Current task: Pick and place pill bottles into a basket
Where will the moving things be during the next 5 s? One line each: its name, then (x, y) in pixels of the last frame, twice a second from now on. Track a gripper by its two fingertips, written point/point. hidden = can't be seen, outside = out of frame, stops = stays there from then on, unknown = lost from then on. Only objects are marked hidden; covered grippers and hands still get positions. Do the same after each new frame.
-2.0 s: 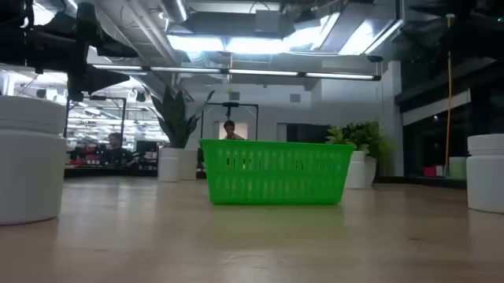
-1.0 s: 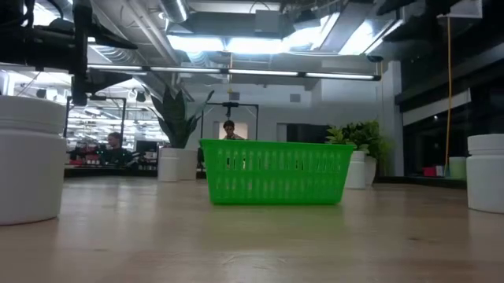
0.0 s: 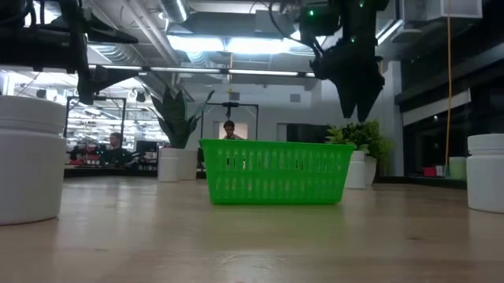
green plastic basket: (276, 172) (276, 172) (276, 172) (276, 172) (276, 172) (276, 172) (276, 172) (276, 172) (285, 172) (291, 171) (291, 171)
white pill bottle: (354, 170) (354, 170) (354, 170) (352, 170) (313, 96) (296, 42) (302, 102) (294, 138) (301, 155) (307, 168) (307, 168)
robot's left gripper: (139, 72)/(138, 42) (139, 73)/(138, 43) (137, 76)/(139, 48) (137, 76)/(139, 48) (137, 77)/(139, 49) (139, 80)/(138, 52) (138, 87)/(138, 60) stops
robot's right gripper: (345, 120)/(360, 123) (347, 152)/(362, 152) (341, 158)/(354, 160) (344, 157)/(350, 159) (310, 94)/(315, 100) (295, 21)/(302, 37) (297, 81)/(301, 91) (287, 116)/(291, 121) (289, 132)/(294, 135) (299, 152)/(303, 153) (298, 153)/(304, 154)

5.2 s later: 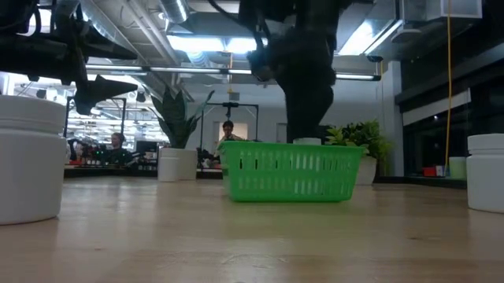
white pill bottle: (497, 173) (497, 173) (497, 173) (497, 173) (497, 173) (494, 173) (469, 142) (411, 138) (348, 142) (284, 146) (271, 149)
robot's right gripper: (289, 140)/(298, 144) (328, 19)/(336, 36) (469, 38)/(464, 52) (460, 71)/(476, 87) (485, 126)/outside (487, 150)/(500, 158) (469, 131)/(475, 139) (335, 11)/(342, 29) (262, 74)/(268, 83) (267, 120)/(270, 125) (265, 130)/(268, 133)

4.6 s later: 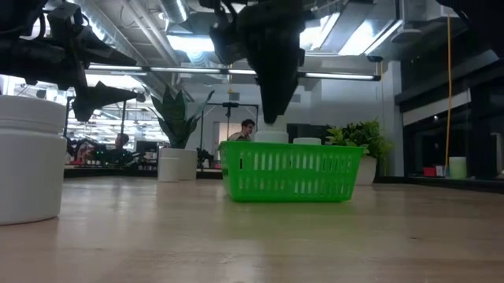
green plastic basket: (291, 171) (286, 172) (282, 172) (279, 172) stops
white pill bottle: (272, 147) (271, 150) (270, 152) (276, 162) (280, 167) stops
robot's left gripper: (137, 95)/(136, 65) (137, 94)/(135, 64) (137, 93)/(135, 63) (137, 93)/(134, 62) (137, 92)/(134, 62) (137, 91)/(132, 61) (137, 92)/(132, 61) (137, 92)/(131, 62) (143, 23)/outside (165, 66)/(165, 60) (165, 117)/(177, 116)
robot's right gripper: (267, 125)/(270, 129) (264, 131)/(267, 134) (263, 132)/(267, 134) (270, 146)/(273, 146) (278, 154)/(281, 153) (277, 152)/(280, 151) (271, 148)/(279, 147) (261, 104)/(270, 105) outside outside/(321, 8) outside

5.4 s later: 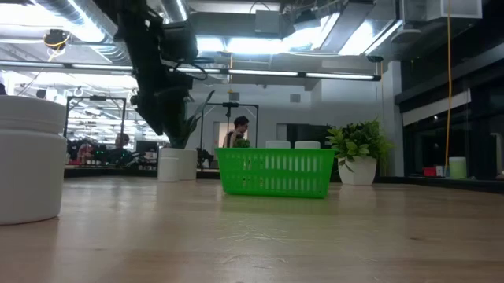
green plastic basket: (275, 172) (275, 172) (275, 172) (275, 172) (275, 172) (275, 172) (274, 172) (267, 172) (257, 172) (255, 171) (252, 171)
white pill bottle: (307, 167) (307, 167) (307, 167) (307, 167) (307, 167) (307, 167) (306, 167) (301, 167) (291, 167) (279, 166) (267, 165)
white pill bottle: (277, 167) (277, 167) (277, 167) (277, 167) (277, 167) (277, 167) (277, 167) (273, 167) (265, 167) (263, 166) (260, 166)
white pill bottle: (169, 165) (169, 165) (182, 138) (196, 111) (211, 89) (232, 95) (238, 126) (236, 136) (232, 147) (232, 154) (232, 162)
robot's left gripper: (162, 135)/(177, 137) (166, 151)/(179, 154) (168, 156)/(177, 159) (178, 149)/(184, 147) (212, 73)/(215, 60) (235, 85)/(237, 72) (237, 123)/(239, 115) (237, 133)/(239, 127) (232, 138)/(234, 134) (228, 159)/(229, 157) (231, 148)/(234, 145)

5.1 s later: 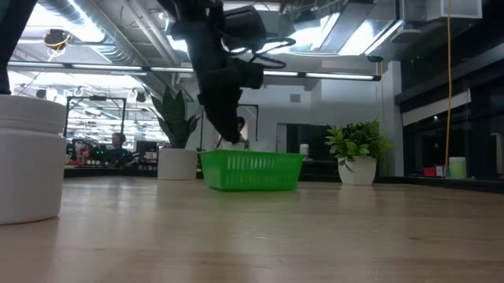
white pill bottle: hidden hidden hidden hidden hidden hidden hidden hidden hidden (501, 173) (364, 118)
robot's left gripper: (234, 144)/(236, 141) (240, 129)/(244, 127) (243, 39)/(251, 40) outside outside outside outside outside outside outside outside
robot's right gripper: outside outside outside outside outside outside outside outside outside outside (360, 93)/(362, 97)

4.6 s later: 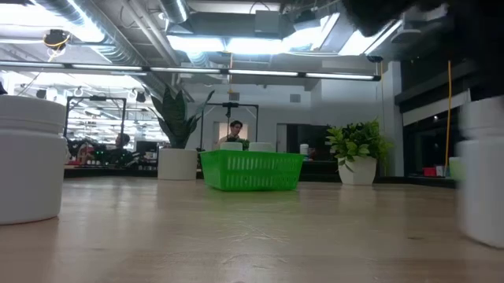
green plastic basket: (252, 171) (252, 171) (252, 171) (252, 171) (252, 171) (253, 171) (257, 171) (262, 171) (267, 171) (272, 171) (272, 171)
white pill bottle: (265, 165) (265, 165) (265, 165) (265, 165) (265, 165) (265, 165) (269, 165) (273, 165) (278, 166) stops
white pill bottle: (260, 166) (260, 166) (260, 166) (260, 166) (260, 166) (260, 166) (264, 166) (269, 166) (274, 166) stops
white pill bottle: (231, 165) (231, 165) (231, 165) (231, 165) (231, 165) (231, 165) (236, 165) (241, 165) (247, 166) stops
white pill bottle: (501, 173) (329, 104) (294, 87) (291, 97) (290, 114) (291, 129) (296, 141) (297, 144) (301, 156) (302, 164) (297, 167)
robot's right gripper: outside (334, 82)/(338, 88) (297, 72)/(300, 78) (296, 84)/(297, 88) (291, 98)/(292, 101) (295, 115)/(296, 119) (299, 126)/(299, 129) (300, 129)/(299, 132) (305, 139)/(304, 141) (305, 146)/(304, 149) (308, 136)/(307, 141)

